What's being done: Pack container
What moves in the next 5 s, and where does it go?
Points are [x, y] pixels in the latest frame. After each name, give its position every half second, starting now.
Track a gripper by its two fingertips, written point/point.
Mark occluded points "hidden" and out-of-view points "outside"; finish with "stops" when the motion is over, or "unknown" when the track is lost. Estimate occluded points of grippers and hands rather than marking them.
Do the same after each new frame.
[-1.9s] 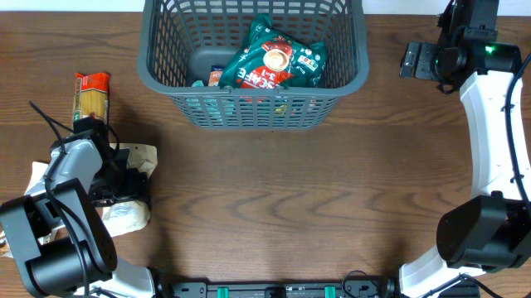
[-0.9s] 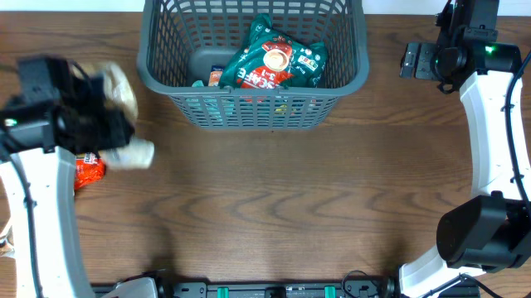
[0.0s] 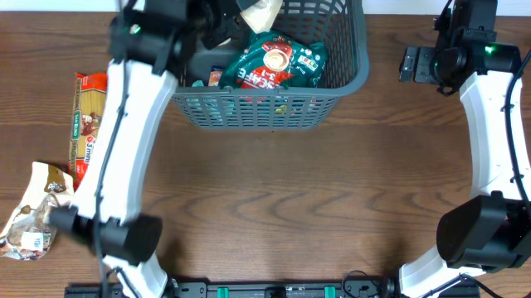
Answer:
beige pouch with pale label: [247, 18] [242, 41] [219, 56] [217, 58] stops
orange spaghetti packet: [89, 130] [89, 130] [89, 130] [89, 130] [89, 130] [89, 130] [91, 125] [96, 116] [100, 108] [186, 61] [231, 42]
robot's left gripper: [227, 0]/[230, 6] [227, 32]/[239, 56] outside/[212, 33] [13, 99]/[76, 103] [13, 106]/[66, 98] [68, 124]/[107, 118] [75, 126]/[112, 122] [95, 130]/[98, 129] [101, 104]/[104, 104] [153, 22]/[157, 25] outside
robot's right gripper: [406, 68]/[452, 72] [405, 71]/[451, 75] [405, 73]/[451, 76] [405, 74]/[451, 75] [405, 75]/[451, 76] [404, 78]/[450, 79] [404, 82]/[450, 83] stops

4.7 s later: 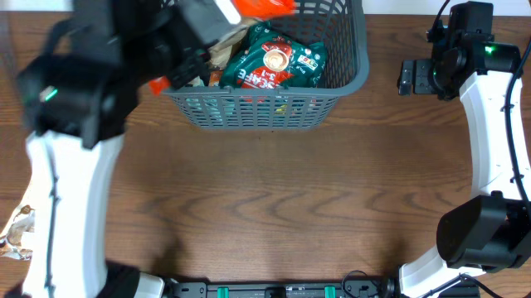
orange spaghetti packet: [221, 43] [238, 41] [251, 40] stops
green Nescafe bag: [274, 60] [275, 66] [276, 71] stops
robot's left gripper: [209, 23]/[211, 27] [248, 7]/[250, 11] [241, 4]/[256, 43] [102, 19]/[158, 54] outside/[47, 137] [27, 214]/[91, 201] [41, 184]/[93, 176] [28, 209]/[78, 199] [23, 218]/[71, 217] [17, 218]/[62, 218] [14, 223]/[55, 221]

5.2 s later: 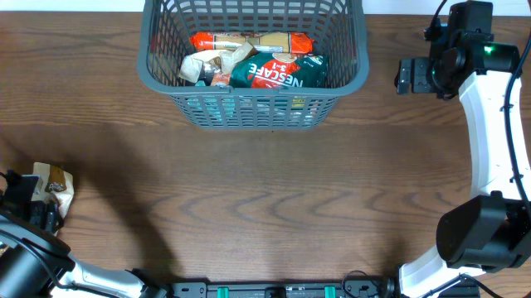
beige pouch with brown label: [37, 213] [32, 213] [38, 133] [96, 54] [194, 23] [231, 29] [217, 46] stops
robot's left gripper: [22, 224]/[59, 223] [41, 216]/[47, 215] [38, 159]/[43, 159] [85, 13]/[89, 14] outside [244, 31]/[248, 43] [219, 15]/[245, 53] [97, 57]/[158, 77] [76, 141]/[143, 156] [110, 176]/[164, 182] [112, 178]/[166, 182]
robot's right gripper: [401, 81]/[446, 82] [399, 82]/[445, 83] [399, 81]/[445, 82] [400, 80]/[445, 80] [396, 78]/[441, 79] [394, 79]/[438, 79] [396, 67]/[440, 65] [412, 33]/[464, 30] [432, 68]/[496, 66] [401, 162]/[455, 159] [396, 177]/[448, 174]

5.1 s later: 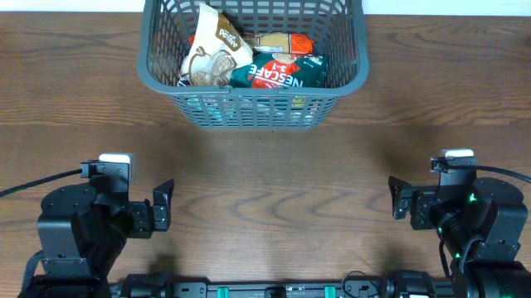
robot's left gripper: [112, 178]/[166, 182] [112, 178]/[166, 182] [112, 178]/[166, 182] [113, 178]/[166, 182] [113, 178]/[166, 182] [113, 178]/[166, 182] [113, 178]/[166, 182] [111, 192]/[165, 197] [124, 161]/[174, 165] [128, 167]/[174, 167] [131, 167]/[177, 168]
robot's right gripper: [395, 179]/[447, 176] [395, 186]/[447, 183] [379, 195]/[431, 184] [379, 157]/[429, 154] [377, 165]/[423, 165] stops

